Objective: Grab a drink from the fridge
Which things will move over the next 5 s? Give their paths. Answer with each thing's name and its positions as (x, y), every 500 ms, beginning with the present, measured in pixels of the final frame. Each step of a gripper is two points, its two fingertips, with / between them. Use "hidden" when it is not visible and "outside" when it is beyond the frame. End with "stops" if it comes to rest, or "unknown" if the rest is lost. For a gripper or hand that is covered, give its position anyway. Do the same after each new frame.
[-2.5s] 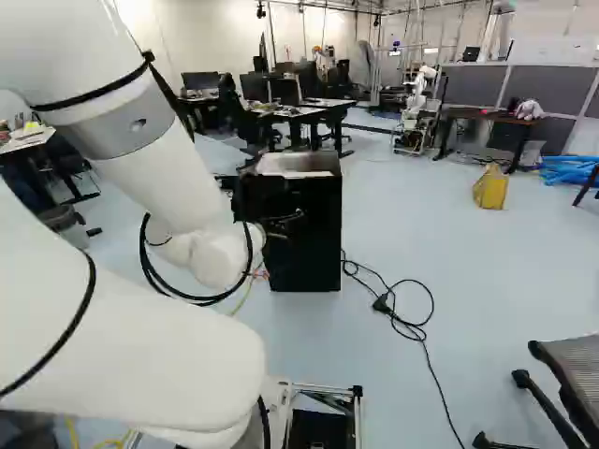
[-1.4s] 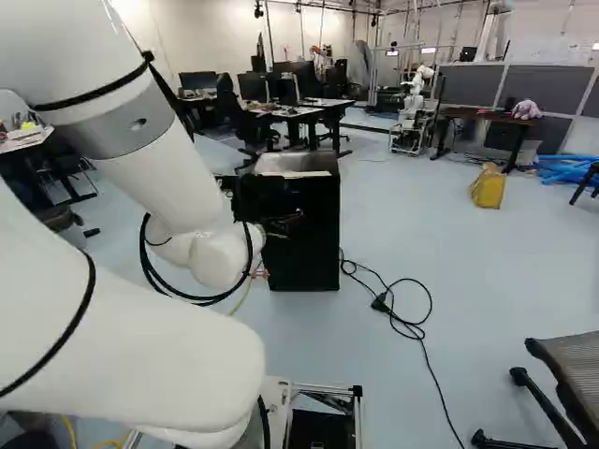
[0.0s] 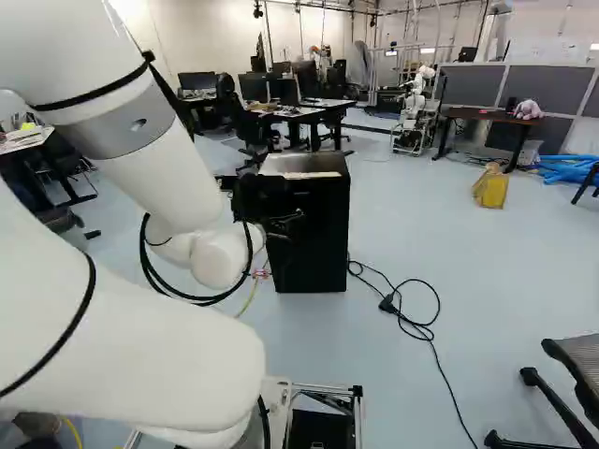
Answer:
black mini fridge door: (307, 235) (312, 236) (317, 238) (322, 239) (328, 243) (334, 246) (341, 248) (349, 250) (356, 252) stops

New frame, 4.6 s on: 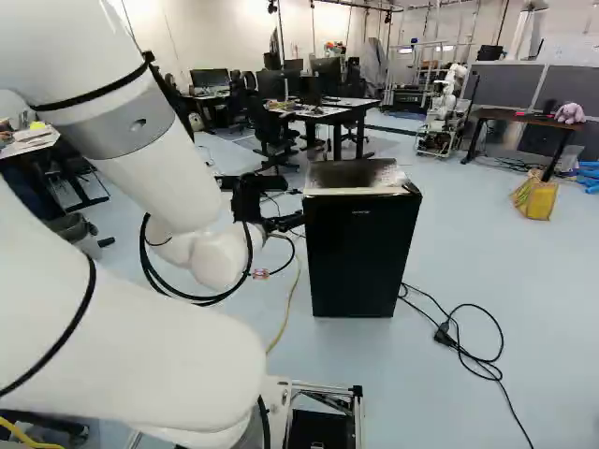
robot gripper: (303, 212)/(260, 198) (304, 211)/(261, 198) (306, 211)/(264, 198) (307, 211)/(267, 199) (309, 214)/(270, 200) (312, 215)/(275, 201) (314, 217)/(280, 204) (316, 219)/(284, 207) (316, 219)/(285, 207) (314, 216)/(285, 202) (315, 215)/(288, 200)

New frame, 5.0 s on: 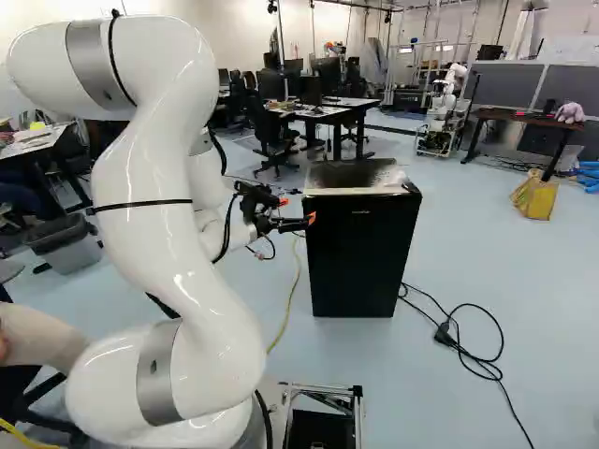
robot gripper: (315, 215)/(288, 200) (317, 216)/(292, 200) (320, 219)/(296, 203) (322, 221)/(299, 203) (324, 223)/(303, 203) stops

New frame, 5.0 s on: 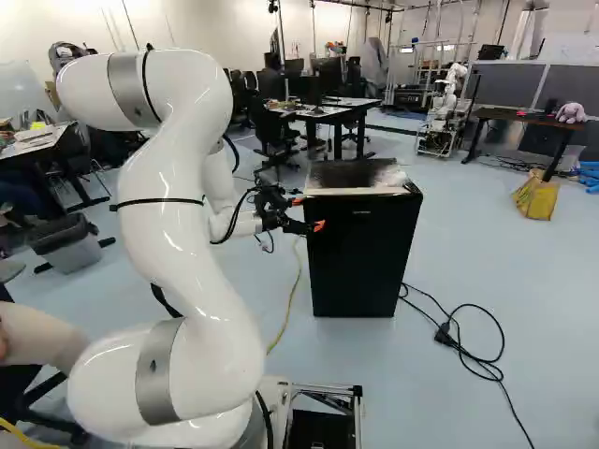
black mini fridge door: (358, 254) (359, 254) (359, 256) (359, 258) (359, 259) (360, 261) (361, 263) (362, 266) (364, 269) (366, 273) (369, 277)
robot gripper: (325, 223)/(305, 200) (326, 224)/(306, 201) (327, 227)/(308, 203) (328, 230)/(309, 205) (328, 234)/(310, 208) (329, 239)/(312, 212) (330, 244)/(314, 216) (331, 250)/(317, 220) (333, 257)/(320, 224) (334, 263)/(324, 229) (337, 270)/(328, 235)

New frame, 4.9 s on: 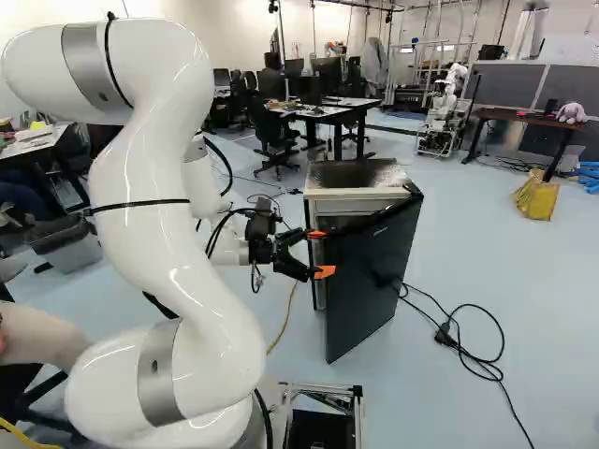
black mini fridge door: (369, 276) (372, 279) (376, 281) (380, 283) (385, 286) (391, 288) (402, 291) (417, 295) (432, 299) stops
robot gripper: (336, 268)/(327, 234) (343, 274)/(333, 238) (351, 281)/(347, 243) (359, 289)/(360, 248) (369, 295)/(374, 252) (383, 297)/(392, 252) (398, 298)/(413, 254) (414, 299)/(434, 256) (431, 300)/(455, 258) (433, 304)/(456, 260) (438, 298)/(457, 254)

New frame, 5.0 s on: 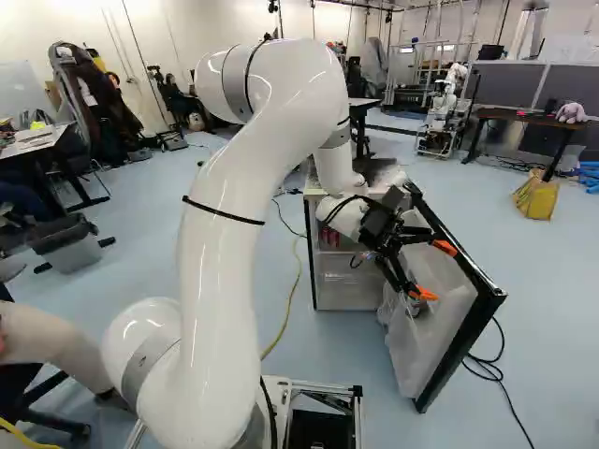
black mini fridge door: (437, 299) (437, 299) (441, 299) (446, 299) (451, 298) stops
robot gripper: (438, 298)/(457, 254) (435, 298)/(453, 255) (439, 296)/(458, 253) (445, 293)/(465, 251) (451, 290)/(472, 249) (452, 285)/(462, 243) (453, 281)/(453, 237) (451, 272)/(439, 230) (446, 260)/(421, 223) (440, 252)/(408, 219) (431, 246)/(396, 217)

